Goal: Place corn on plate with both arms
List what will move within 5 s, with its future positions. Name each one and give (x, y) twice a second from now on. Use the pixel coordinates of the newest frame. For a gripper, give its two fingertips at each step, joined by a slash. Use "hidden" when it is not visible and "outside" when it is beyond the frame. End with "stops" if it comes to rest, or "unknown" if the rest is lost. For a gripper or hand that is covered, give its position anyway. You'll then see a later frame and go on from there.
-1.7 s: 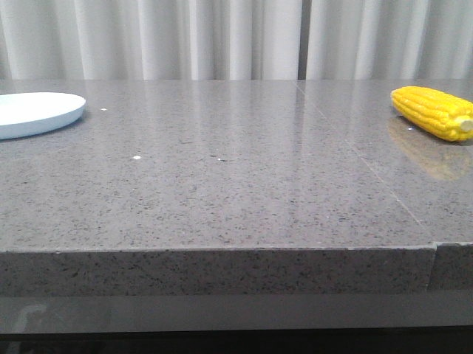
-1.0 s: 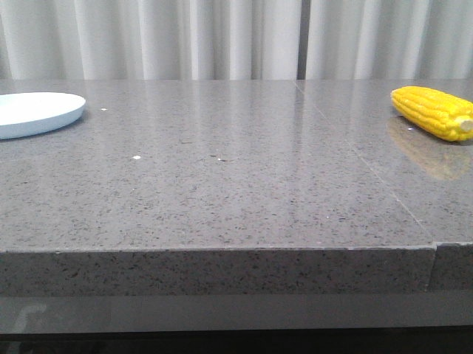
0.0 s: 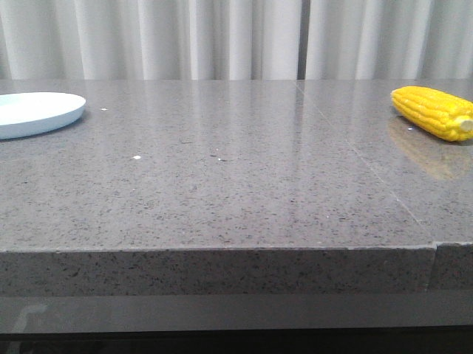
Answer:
pale blue plate: (10, 115) (10, 115) (10, 115) (10, 115) (10, 115) (10, 115) (10, 115) (12, 115) (39, 91) (73, 60) (195, 95)
robot's left gripper: outside outside outside outside outside outside outside outside outside outside (145, 39)/(146, 39)

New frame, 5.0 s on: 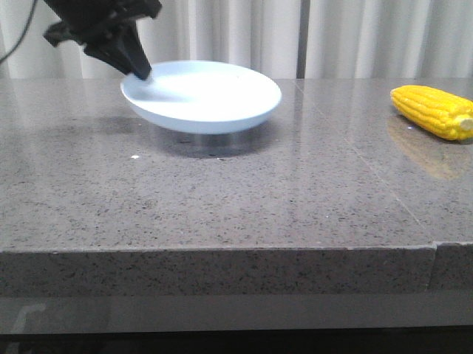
pale blue plate: (201, 97) (204, 107) (207, 118) (209, 127) stops
yellow corn cob: (435, 113) (435, 113) (435, 113) (435, 113) (435, 113) (435, 113) (435, 113) (437, 110) (440, 108) (339, 49) (238, 69)
robot's left gripper: (148, 43)/(149, 42) (157, 73)/(158, 72) (124, 29)/(155, 24) outside outside outside stops
robot's right gripper: outside outside outside outside outside outside outside (417, 81)/(468, 83) (415, 98)/(446, 99) (298, 27)/(327, 28) (201, 57)/(231, 67)

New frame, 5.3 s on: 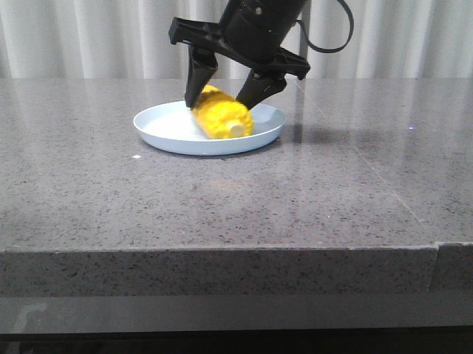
robot's right gripper: (194, 91)/(232, 101) outside outside outside outside outside outside outside outside outside outside

